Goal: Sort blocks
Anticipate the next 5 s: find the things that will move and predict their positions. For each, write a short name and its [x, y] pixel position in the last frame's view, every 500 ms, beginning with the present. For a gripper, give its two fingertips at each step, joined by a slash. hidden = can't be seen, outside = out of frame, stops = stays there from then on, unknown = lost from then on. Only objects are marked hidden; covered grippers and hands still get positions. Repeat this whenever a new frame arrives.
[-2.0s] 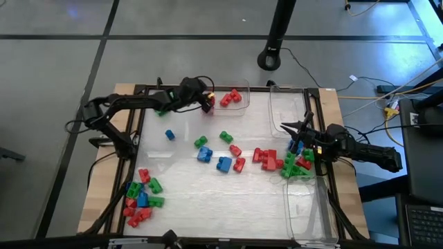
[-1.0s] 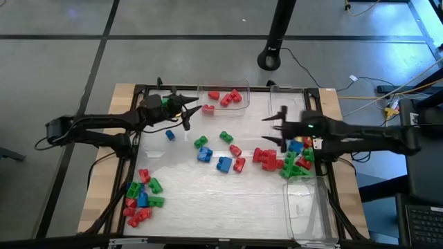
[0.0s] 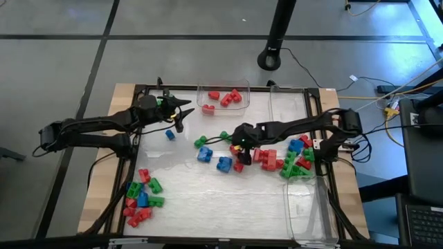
small red block: [235, 150] [235, 150] [229, 150] hidden hidden hidden hidden hidden hidden hidden [236, 104]
robot's right gripper: [235, 155]/[237, 141] [234, 156]/[236, 142] [234, 155]/[235, 146] [235, 152]/[235, 151] [228, 154]/[225, 144] [228, 155]/[223, 143] [227, 154]/[224, 147] [226, 148]/[224, 143] [228, 109]/[228, 103] [232, 94]/[232, 88] [232, 96]/[233, 86]

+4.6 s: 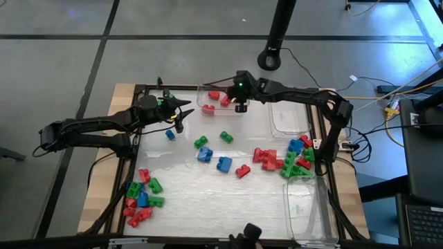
robot's right gripper: [232, 93]/[232, 88] [232, 96]/[233, 85] [233, 118]/[230, 104] [241, 164]/[233, 151] [248, 178]/[241, 164] [245, 177]/[239, 163] [244, 176]/[238, 163] [244, 177]/[238, 166] [243, 174]/[239, 168] [241, 172]/[237, 165] [239, 156]/[235, 148]

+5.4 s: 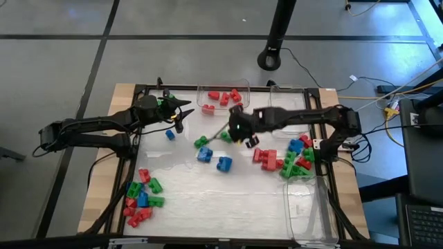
small red block: hidden [231, 98] [230, 97] [227, 101] [224, 108] stops
robot's right gripper: [237, 128]/[234, 121] [236, 102]/[235, 94] [233, 96]/[232, 87] [235, 100]/[233, 85] [240, 107]/[237, 91] [252, 132]/[244, 118] [258, 149]/[247, 136] [263, 157]/[250, 145] [263, 159]/[249, 151] stops

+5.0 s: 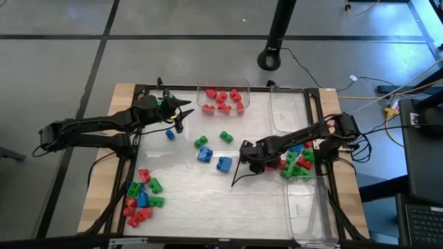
robot's right gripper: [262, 158]/[249, 152] [259, 157]/[251, 153] [258, 157]/[252, 153] [257, 154]/[251, 150] [247, 135]/[243, 129] [235, 104]/[234, 97] [232, 99]/[231, 91] [233, 101]/[232, 87] [246, 123]/[240, 109] [264, 155]/[254, 143] [277, 165]/[266, 155]

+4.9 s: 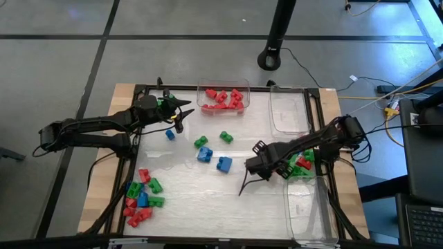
large red block: hidden hidden hidden hidden [269, 160] [269, 160] [269, 160] hidden hidden hidden [253, 147]
robot's right gripper: [277, 164]/[266, 155] [275, 165]/[264, 156] [261, 166]/[252, 156] [264, 166]/[258, 153] [264, 164]/[260, 151] [265, 165]/[260, 152] [263, 162]/[259, 152] [263, 161]/[259, 152] [259, 157]/[256, 150] [259, 150]/[256, 144] [258, 138]/[257, 137]

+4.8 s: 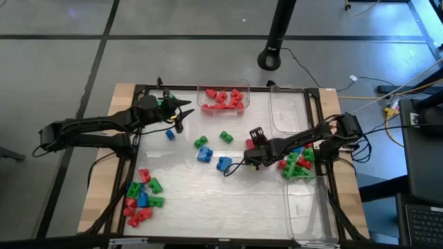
large red block: [254, 147] [251, 145] [248, 143] [235, 116] [227, 96] [224, 95] [219, 99] [215, 101] stops
robot's right gripper: [258, 144]/[257, 140] [257, 137]/[257, 137] [251, 136]/[251, 136] [236, 106]/[236, 106] [227, 90]/[227, 89] [228, 89]/[228, 87] [230, 92]/[230, 82] [237, 102]/[236, 91] [261, 146]/[258, 134] [281, 167]/[280, 156] [284, 169]/[283, 158]

